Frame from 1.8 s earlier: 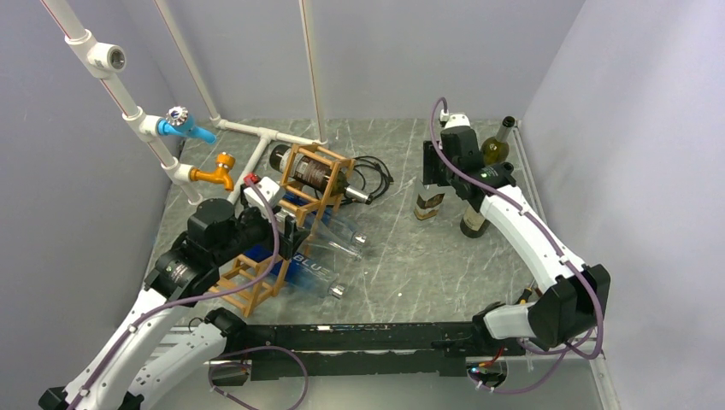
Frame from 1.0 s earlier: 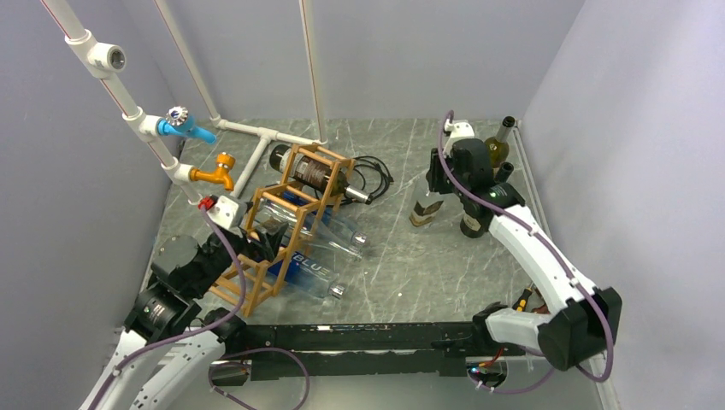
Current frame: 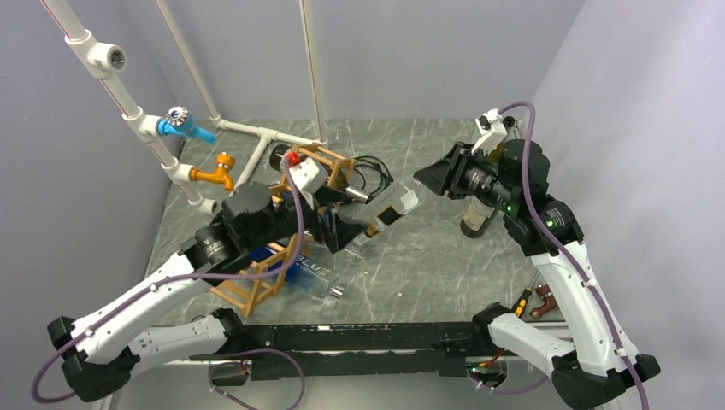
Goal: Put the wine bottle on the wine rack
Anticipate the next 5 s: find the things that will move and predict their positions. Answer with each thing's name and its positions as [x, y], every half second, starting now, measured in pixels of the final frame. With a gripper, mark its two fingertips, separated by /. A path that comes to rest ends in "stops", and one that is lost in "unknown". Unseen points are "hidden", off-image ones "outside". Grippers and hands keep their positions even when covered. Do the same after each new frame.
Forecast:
clear glass bottle with black and gold label: [389, 210] [372, 197] [356, 195] [340, 201] [319, 205] [322, 233] [321, 254] [323, 269] [326, 267] [330, 264] [336, 289]
robot's left gripper: [344, 195]/[367, 222] [347, 190]/[375, 224] [329, 197]/[348, 220] [304, 212]/[323, 235] [280, 222]/[300, 244] [280, 242]/[295, 266] [289, 255]/[300, 282] [293, 247]/[309, 283] [274, 201]/[306, 230] [233, 196]/[273, 215] [237, 196]/[278, 212]
robot's right gripper: [417, 173]/[424, 173] [401, 162]/[406, 164] [382, 160]/[386, 161] [365, 177]/[376, 173] [349, 228]/[365, 190] [350, 249]/[351, 206] [350, 252]/[345, 222] [359, 260]/[358, 249] [367, 271]/[370, 260] [364, 281]/[368, 271] [375, 305]/[379, 296]

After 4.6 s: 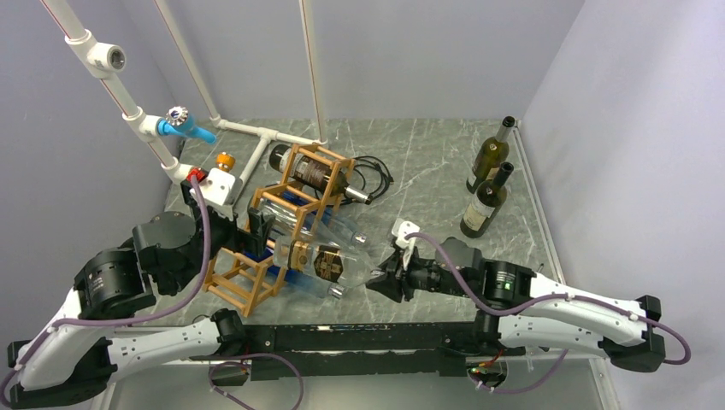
clear glass bottle with black and gold label: [331, 264] [339, 299] [326, 287] [315, 287] [305, 286] [295, 286] [285, 285] [281, 287] [276, 288] [271, 286] [267, 285]
robot's left gripper: [234, 197]/[274, 216] [243, 196]/[284, 211] [248, 198]/[289, 213] [244, 211]/[284, 224] [238, 245]/[273, 252] [270, 250]/[283, 253] [273, 251]/[278, 252] stops
robot's right gripper: [367, 282]/[371, 272] [373, 309]/[376, 301] [361, 302]/[364, 295] [347, 301]/[350, 296] [333, 304]/[337, 299] [317, 303]/[322, 298] [305, 305]/[311, 299] [307, 313]/[312, 304] [310, 324]/[314, 309] [307, 317]/[311, 308] [288, 312]/[294, 306]

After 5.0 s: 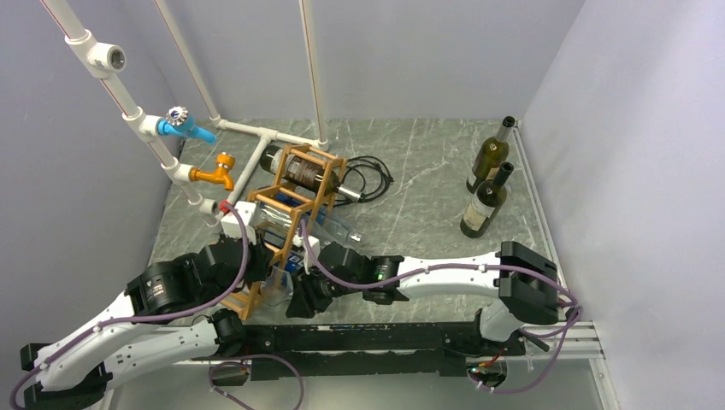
dark wine bottle with cream label: [483, 206] [483, 206] [483, 206] [483, 206] [483, 206] [483, 206] [481, 206] [467, 204] [431, 198] [386, 185] [341, 171]
robot's left gripper: [268, 252]/[273, 253] [249, 248]/[280, 257] [227, 240]/[263, 250] [248, 193]/[288, 211] [263, 133]/[305, 153] [274, 147]/[313, 171] [280, 147]/[318, 171] [286, 148]/[324, 172] [318, 162]/[348, 190] [293, 156]/[328, 180] [260, 150]/[302, 168]
robot's right gripper: [287, 312]/[293, 306] [277, 306]/[290, 291] [300, 279]/[317, 255] [352, 202]/[388, 188] [417, 155]/[459, 156] [493, 149]/[532, 162] [490, 178]/[509, 186] [482, 181]/[493, 184] [456, 166]/[464, 170] [446, 150]/[448, 157] [378, 147]/[382, 153]

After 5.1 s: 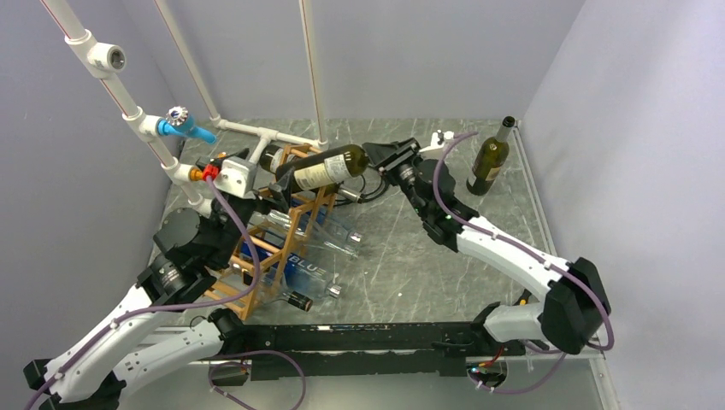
dark wine bottle with cream label: [327, 168] [305, 139] [288, 160] [289, 172] [294, 178] [292, 179] [291, 180] [293, 182] [295, 184] stops
robot's left gripper: [249, 149]/[293, 166] [231, 147]/[278, 161] [222, 148]/[270, 159] [225, 147]/[273, 159] [230, 146]/[277, 159] [233, 146]/[280, 159] [234, 146]/[280, 159] [241, 147]/[286, 161] [245, 147]/[289, 161] [249, 148]/[293, 163] [252, 150]/[295, 166]
robot's right gripper: [366, 143]/[370, 148] [347, 114]/[352, 119] [314, 141]/[321, 144] [327, 162]/[333, 165] [330, 175]/[334, 179] [321, 191]/[330, 198] [330, 199]/[340, 206] [335, 196]/[342, 202] [341, 199]/[344, 202] [344, 204]/[355, 212] [372, 194]/[404, 194]

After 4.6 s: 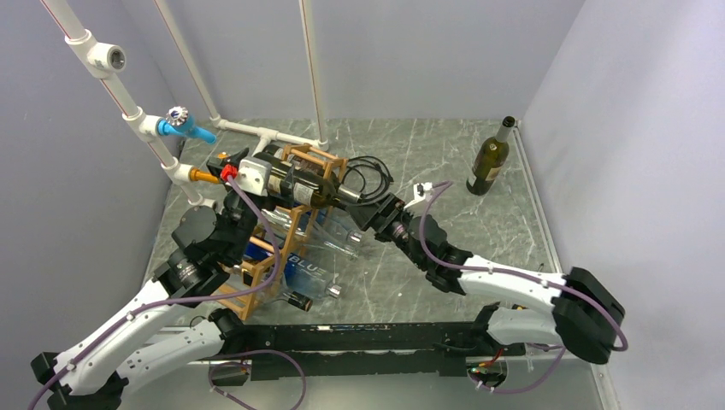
green wine bottle with brown label: [489, 161] [489, 161] [489, 161] [489, 161] [489, 161] [489, 161] [478, 159] [459, 156] [421, 149] [368, 171] [334, 209]
robot's left gripper: [249, 149]/[293, 164] [251, 150]/[295, 166] [255, 149]/[298, 166] [254, 149]/[297, 165] [253, 147]/[296, 164] [254, 147]/[297, 164] [256, 147]/[299, 164] [255, 147]/[298, 163] [247, 147]/[291, 163] [224, 147]/[272, 159] [224, 148]/[272, 159]
robot's right gripper: [349, 206]/[365, 214] [385, 181]/[421, 179] [458, 135]/[497, 141] [497, 118]/[531, 130] [498, 124]/[522, 133] [498, 128]/[512, 134] [493, 133]/[503, 137] [484, 138]/[492, 144] [466, 137]/[470, 142] [413, 142]/[416, 144] [353, 158]/[358, 157]

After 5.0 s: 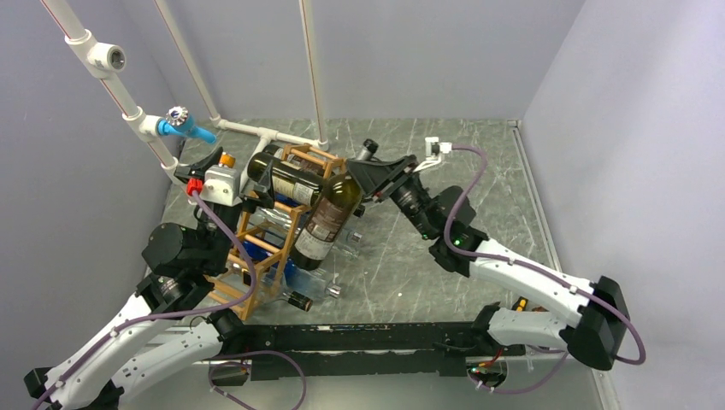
green wine bottle with brown label: [331, 213] [324, 206] [337, 197] [350, 189] [349, 186] [342, 185] [337, 184] [342, 193] [351, 212] [356, 226] [352, 230]
robot's left gripper: [224, 148]/[271, 159] [263, 149]/[304, 173] [323, 162]/[350, 197] [342, 177]/[367, 210] [343, 177]/[366, 206] [339, 178]/[361, 203] [322, 176]/[346, 199] [331, 185]/[352, 210] [352, 203]/[366, 232] [356, 211]/[368, 242] [354, 217]/[363, 249]
robot's right gripper: [348, 159]/[353, 158] [333, 146]/[340, 145] [356, 143]/[363, 143] [370, 136]/[377, 136] [370, 136]/[377, 136] [365, 137]/[379, 136] [371, 160]/[404, 150] [406, 187]/[430, 146] [405, 199]/[403, 161] [402, 203]/[396, 182] [404, 214]/[401, 204]

